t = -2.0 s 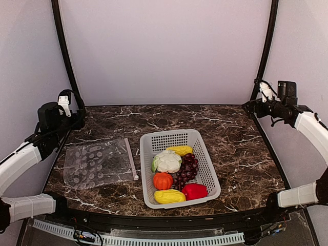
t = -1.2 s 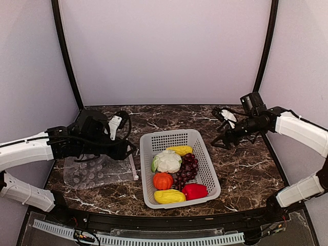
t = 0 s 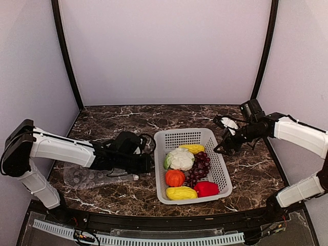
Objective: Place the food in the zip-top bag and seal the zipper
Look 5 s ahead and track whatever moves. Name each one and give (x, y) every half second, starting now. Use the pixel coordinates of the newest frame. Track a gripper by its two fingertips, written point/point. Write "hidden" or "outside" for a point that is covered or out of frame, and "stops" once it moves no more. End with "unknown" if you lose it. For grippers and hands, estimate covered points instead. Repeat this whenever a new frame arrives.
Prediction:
white perforated plastic basket: (192, 167) (207, 162) (226, 156) (230, 154) stops
clear zip-top bag: (99, 163) (99, 163) (99, 163) (99, 163) (98, 163) (97, 162) (111, 154) (130, 144) (142, 135) (147, 131) (150, 126)
small orange pumpkin: (175, 178) (190, 172) (212, 167) (216, 166) stops
white cauliflower with green leaves: (179, 159) (196, 155) (213, 150) (217, 149) stops
yellow corn cob: (192, 149) (210, 147) (222, 141) (224, 139) stops
yellow corn cob: (181, 193) (195, 187) (219, 180) (224, 179) stops
bunch of purple grapes: (198, 169) (214, 165) (231, 158) (235, 156) stops
red bell pepper: (207, 189) (220, 185) (240, 176) (245, 174) stops
robot's left gripper: (153, 168)/(158, 167) (166, 160)/(171, 160) (130, 154)/(142, 154) (129, 151)/(141, 154) (126, 155)/(135, 158) (125, 156)/(125, 156) (141, 140)/(141, 140) (158, 129)/(158, 129) (161, 119)/(162, 119) (155, 119)/(170, 118) (162, 117)/(176, 116)
robot's right gripper: (215, 150)/(223, 138) (229, 140)/(234, 138) (242, 128)/(243, 128) (242, 116)/(251, 116) (239, 117)/(247, 118) (239, 118)/(247, 118) (224, 106)/(231, 104) (176, 119)/(183, 119) (166, 125)/(171, 127) (170, 119)/(170, 119) (172, 115)/(172, 115)

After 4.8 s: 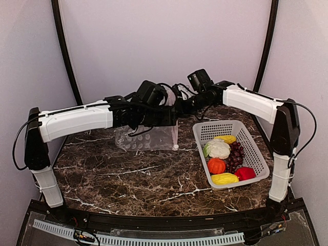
clear zip-top bag: (149, 128) (153, 123) (155, 121) (157, 118) (153, 118) (148, 122) (145, 129) (145, 127) (146, 125) (149, 122) (152, 120)
small orange pumpkin: (216, 166) (216, 166) (216, 166) (216, 166) (216, 166) (216, 166) (216, 166) (217, 165) (215, 153) (193, 128) (179, 109)
robot's left gripper: (162, 118)/(177, 117) (163, 120)/(177, 120) (157, 116)/(167, 116) (160, 112)/(161, 112) (155, 106)/(156, 106) (144, 118)/(145, 118) (155, 127)/(156, 127) (157, 121)/(157, 121) (160, 122)/(160, 122) (165, 121)/(165, 121) (166, 111)/(167, 111)
robot's right gripper: (171, 116)/(171, 116) (173, 110)/(174, 110) (172, 113)/(172, 113) (179, 116)/(179, 116) (179, 114)/(183, 111) (215, 147)/(217, 136) (218, 170)/(217, 157) (216, 174)/(217, 157) (216, 160)/(217, 146) (184, 118)/(186, 109) (182, 105)/(183, 105)

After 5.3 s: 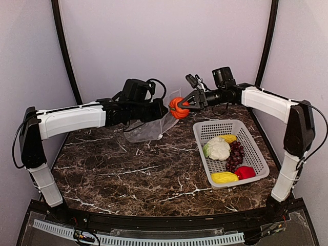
clear zip-top bag: (154, 120) (152, 126) (152, 123) (146, 117) (139, 114) (140, 116) (141, 117) stops
small orange pumpkin: (179, 108) (180, 109) (176, 114) (147, 126) (127, 132) stops
white cauliflower with green leaves: (217, 149) (217, 149) (217, 149) (217, 149) (217, 149) (217, 149) (217, 148) (216, 147) (215, 145) stops
robot's left gripper: (167, 110)/(167, 110) (167, 109)/(168, 109) (169, 107)/(169, 107) (166, 112)/(166, 112) (146, 104)/(146, 104) (146, 107)/(147, 107) (146, 107)/(146, 107) (146, 107)/(146, 107) (146, 107)/(146, 107) (147, 111)/(147, 111) (148, 111)/(149, 111)
robot's right gripper: (179, 105)/(181, 108) (178, 107)/(182, 110) (171, 115)/(178, 113) (172, 107)/(180, 100) (205, 106)/(211, 99) (220, 144)/(223, 137) (218, 162)/(219, 155) (221, 163)/(222, 150) (219, 162)/(221, 146) (219, 150)/(220, 143) (218, 143)/(220, 137)

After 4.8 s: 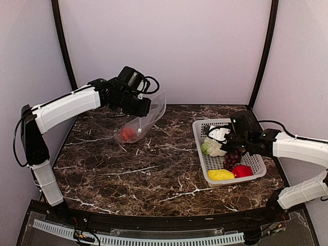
clear zip-top bag: (143, 119) (143, 119) (143, 120) (144, 121) (144, 122) (144, 122) (144, 122) (142, 121) (142, 121) (143, 123) (142, 127)
white cauliflower with green leaves: (214, 145) (215, 145) (215, 145) (215, 145) (216, 146) (218, 136) (205, 118) (183, 110) (172, 108) (172, 111) (172, 117)
robot's left gripper: (147, 112)/(148, 112) (148, 111)/(149, 111) (148, 114)/(149, 114) (149, 116)/(149, 116) (149, 118)/(150, 118) (150, 118)/(151, 118) (153, 118)/(154, 118) (154, 117)/(154, 117) (157, 111)/(157, 111) (158, 112)/(158, 111) (164, 112)/(164, 112)
robot's right gripper: (219, 137)/(220, 133) (220, 139)/(223, 132) (218, 133)/(223, 127) (217, 138)/(221, 134) (217, 145)/(219, 143) (222, 134)/(223, 133) (203, 111)/(204, 109) (183, 99)/(184, 99) (175, 105)/(177, 107) (175, 109)/(178, 111) (174, 116)/(177, 118)

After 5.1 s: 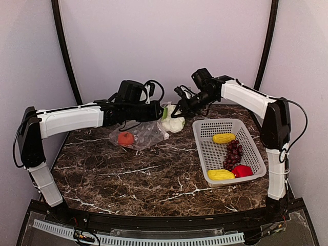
clear zip-top bag: (141, 128) (141, 130) (145, 129) (145, 130) (144, 130) (143, 129) (142, 128) (137, 129) (140, 123) (141, 117) (141, 117)
small orange pumpkin: (126, 139) (130, 136) (139, 135) (141, 135) (138, 134) (135, 134) (131, 134) (128, 132) (132, 132) (137, 130) (137, 130)
white cauliflower with green leaves: (172, 118) (170, 124) (173, 124) (171, 127) (177, 134) (184, 144) (186, 154) (183, 156) stops
robot's left gripper: (165, 112)/(165, 112) (170, 114)/(170, 114) (170, 114)/(171, 114) (168, 119)/(169, 119) (161, 120)/(162, 120) (161, 117)/(162, 117) (158, 117)/(159, 117) (151, 121)/(152, 120) (139, 100)/(140, 101) (136, 103)/(136, 103) (136, 103)/(137, 103)
robot's right gripper: (172, 117)/(176, 118) (169, 120)/(172, 121) (170, 118)/(174, 120) (168, 122)/(178, 126) (171, 103)/(183, 107) (176, 127)/(185, 129) (169, 132)/(177, 132) (161, 124)/(167, 125) (166, 127)/(167, 128) (167, 121)/(171, 122) (180, 166)/(180, 157)

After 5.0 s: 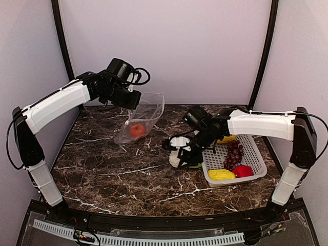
clear zip-top bag: (141, 117) (140, 118) (140, 120) (139, 120) (139, 121) (138, 122) (138, 125) (138, 125) stops
small orange pumpkin: (137, 130) (137, 130) (138, 130) (138, 130) (138, 130) (139, 132) (146, 137) (144, 137) stops
white cauliflower with green leaves: (183, 156) (184, 155) (182, 150) (175, 131) (168, 111) (160, 98) (153, 93) (152, 112) (147, 131) stops
robot's left gripper: (136, 103)/(137, 103) (136, 107)/(137, 107) (136, 107)/(137, 108) (136, 109)/(136, 109) (137, 109)/(137, 109) (142, 106)/(142, 106) (140, 103)/(141, 103) (141, 105)/(142, 105) (145, 107)/(145, 107) stops
robot's right gripper: (180, 166)/(180, 157) (184, 170)/(183, 155) (177, 166)/(177, 148) (175, 147)/(177, 137) (168, 107)/(169, 100) (159, 91)/(159, 86) (155, 91)/(155, 83) (154, 113)/(153, 105) (154, 118)/(153, 109) (154, 160)/(151, 154) (154, 152)/(152, 146)

